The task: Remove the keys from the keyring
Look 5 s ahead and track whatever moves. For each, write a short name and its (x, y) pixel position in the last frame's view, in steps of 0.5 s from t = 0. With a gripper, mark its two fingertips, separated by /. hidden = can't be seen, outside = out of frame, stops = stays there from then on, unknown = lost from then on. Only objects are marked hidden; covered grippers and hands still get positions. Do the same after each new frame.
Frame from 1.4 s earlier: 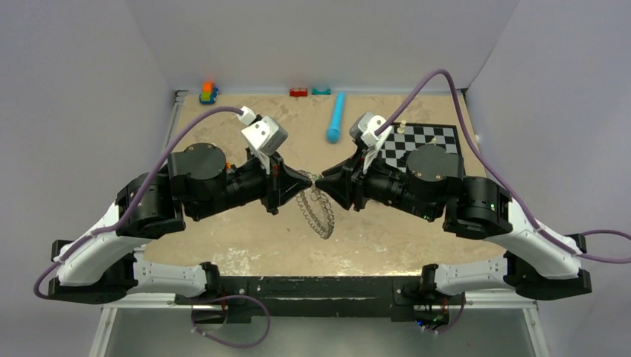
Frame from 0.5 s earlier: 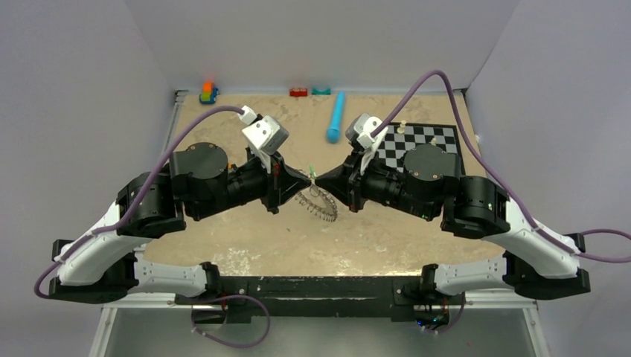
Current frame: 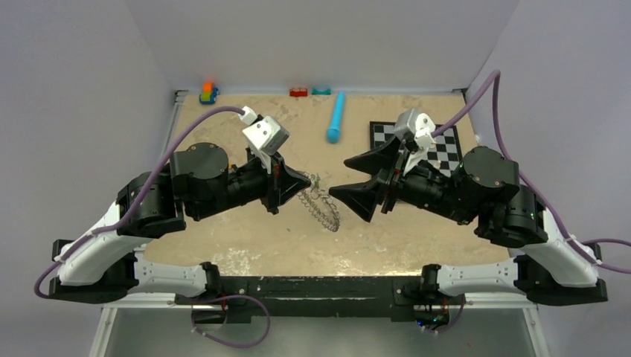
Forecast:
large metal keyring with small rings: (317, 201) (317, 201) (317, 201) (316, 201) (313, 202) (312, 203) (312, 203) (309, 207) (303, 220) (312, 223) (317, 219)
key with green tag: (317, 182) hidden hidden hidden hidden hidden hidden hidden hidden (323, 218) (327, 213)
robot's left gripper: (310, 181)/(310, 181) (310, 181)/(310, 181) (310, 181)/(310, 181) (310, 181)/(310, 181) (310, 182)/(310, 182) (309, 182)/(309, 182) (311, 178)/(311, 178) (306, 183)/(306, 183) (302, 193)/(302, 193) (298, 184)/(308, 199) (297, 191)/(299, 203)
robot's right gripper: (327, 188)/(341, 162) (304, 187)/(317, 167) (312, 181)/(322, 166) (312, 180)/(320, 168) (310, 179)/(315, 171) (312, 175)/(312, 175) (314, 174)/(314, 174) (308, 184)/(308, 184) (303, 197)/(303, 197) (310, 198)/(310, 198) (327, 192)/(327, 192)

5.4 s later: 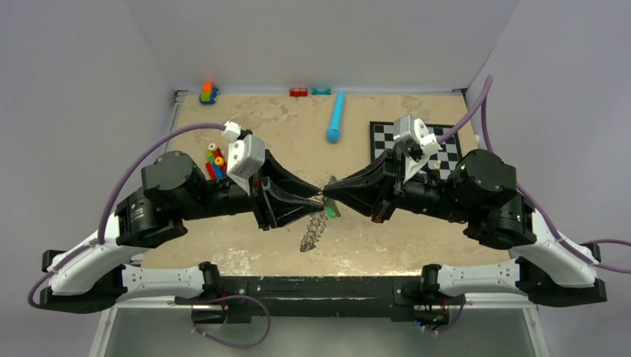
large metal keyring with small rings: (318, 215) (317, 218) (320, 215) (322, 212) (321, 213) (313, 210) (312, 213) (310, 225) (311, 239) (312, 251) (316, 240)
key with green tag: (331, 208) (332, 208) hidden hidden hidden hidden (317, 177) hidden hidden (321, 238) (330, 224)
robot's left gripper: (321, 193)/(323, 205) (319, 195)/(320, 201) (321, 197)/(321, 200) (321, 199)/(321, 199) (316, 193)/(316, 193) (311, 187)/(311, 187) (308, 190)/(308, 190) (305, 204)/(305, 204) (304, 198)/(307, 209) (293, 188)/(297, 204) (310, 202)/(311, 216)
robot's right gripper: (324, 188)/(324, 188) (323, 186)/(323, 186) (323, 185)/(323, 185) (323, 185)/(323, 185) (315, 184)/(315, 184) (308, 183)/(308, 183) (300, 192)/(300, 192) (299, 208)/(299, 208) (309, 213)/(309, 213) (312, 224)/(312, 224) (323, 206)/(323, 206)

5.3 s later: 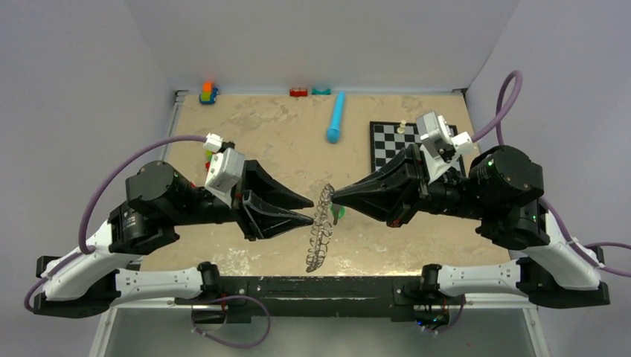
large metal keyring with small rings: (320, 228) (328, 222) (321, 225) (321, 221) (323, 218) (319, 221) (324, 218) (323, 218) (316, 213) (312, 212) (311, 220)
key with green tag: (337, 212) (338, 211) (334, 210) (333, 210) (332, 210) (331, 209) (331, 209) (330, 207) (324, 210) (323, 209) (326, 214)
robot's left gripper: (313, 205)/(313, 219) (316, 197)/(316, 209) (321, 195)/(320, 203) (321, 197)/(321, 199) (321, 195)/(321, 200) (321, 195)/(321, 201) (321, 196)/(321, 196) (322, 195)/(322, 195) (318, 190)/(318, 190) (315, 188)/(315, 188) (314, 185)/(317, 199)
robot's right gripper: (333, 194)/(333, 194) (332, 191)/(332, 191) (332, 190)/(332, 190) (328, 190)/(328, 190) (328, 190)/(328, 190) (325, 190)/(325, 190) (326, 190)/(326, 190) (324, 190)/(324, 190) (311, 188)/(311, 188) (302, 192)/(302, 192) (309, 196)/(309, 196)

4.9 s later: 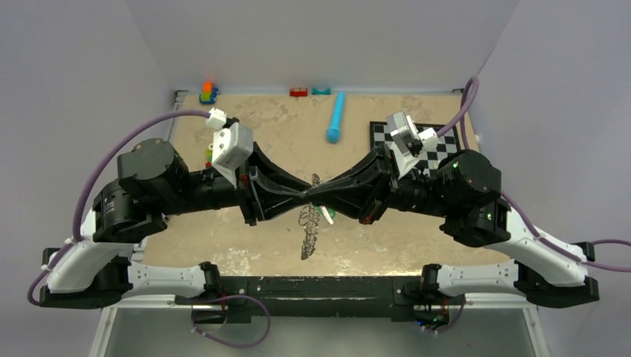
large metal keyring with small rings: (311, 217) (314, 231) (311, 227) (316, 217) (318, 209) (319, 217) (317, 213) (316, 213) (314, 211) (313, 211) (300, 217)
key with green tag: (327, 213) (322, 220) (322, 214) (328, 203) (329, 199) (327, 201) (326, 200) (324, 201) (321, 203) (319, 204) (313, 208)
robot's left gripper: (314, 187)/(315, 196) (314, 186)/(317, 208) (303, 188)/(304, 220) (311, 194)/(311, 209) (315, 191)/(316, 203) (312, 187)/(312, 197) (312, 188)/(312, 194) (313, 189)/(313, 194) (313, 188)/(313, 193) (312, 188)/(312, 188) (308, 180)/(308, 180)
robot's right gripper: (305, 194)/(305, 194) (312, 199)/(312, 199) (312, 194)/(312, 194) (319, 179)/(319, 179) (322, 174)/(322, 174) (320, 177)/(320, 177) (320, 177)/(320, 177) (319, 177)/(319, 177) (317, 179)/(317, 179) (315, 179)/(315, 179) (306, 182)/(306, 182)

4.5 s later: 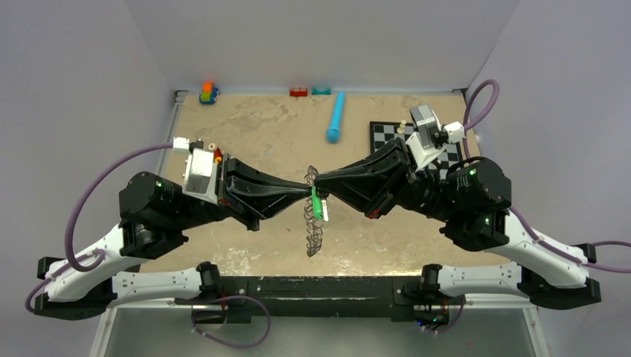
large metal keyring with small rings: (313, 211) (299, 217) (286, 224) (299, 226) (306, 241) (306, 260) (317, 240) (321, 244) (308, 244) (320, 236) (330, 228)
key with green tag: (319, 204) (312, 208) (305, 213) (307, 218) (307, 231) (310, 240) (323, 237) (334, 229) (326, 227) hidden hidden
robot's left gripper: (313, 188)/(313, 188) (308, 179)/(308, 179) (312, 175)/(312, 175) (299, 171)/(305, 187) (284, 189)/(285, 203) (295, 210)/(294, 221) (283, 213)/(283, 220) (312, 209)/(311, 220) (316, 202)/(315, 212) (311, 197)/(310, 211) (316, 198)/(315, 208)
robot's right gripper: (315, 179)/(315, 179) (305, 182)/(305, 182) (294, 196)/(294, 196) (301, 197)/(301, 197) (306, 203)/(306, 203) (301, 229)/(301, 229) (308, 222)/(308, 222) (325, 207)/(325, 207) (323, 204)/(323, 204) (328, 198)/(328, 198) (322, 196)/(322, 196)

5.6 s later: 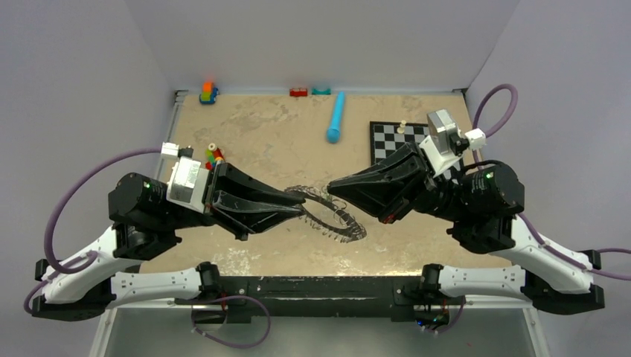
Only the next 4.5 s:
large metal keyring with small rings: (324, 213) (324, 205) (326, 202) (327, 203) (328, 206) (323, 204) (326, 203) (323, 197) (318, 194) (315, 191)
robot's left gripper: (306, 201)/(306, 208) (320, 198)/(320, 204) (322, 188)/(323, 195) (322, 182)/(323, 191) (322, 180)/(323, 189) (321, 180)/(322, 183) (321, 179)/(321, 179) (322, 173)/(322, 173) (320, 171)/(320, 171) (317, 166)/(317, 166)
robot's right gripper: (329, 184)/(329, 184) (335, 172)/(335, 172) (333, 169)/(333, 169) (335, 168)/(335, 168) (329, 168)/(329, 168) (329, 168)/(329, 168) (328, 167)/(328, 167) (325, 169)/(325, 169) (316, 170)/(316, 170) (309, 167)/(309, 167)

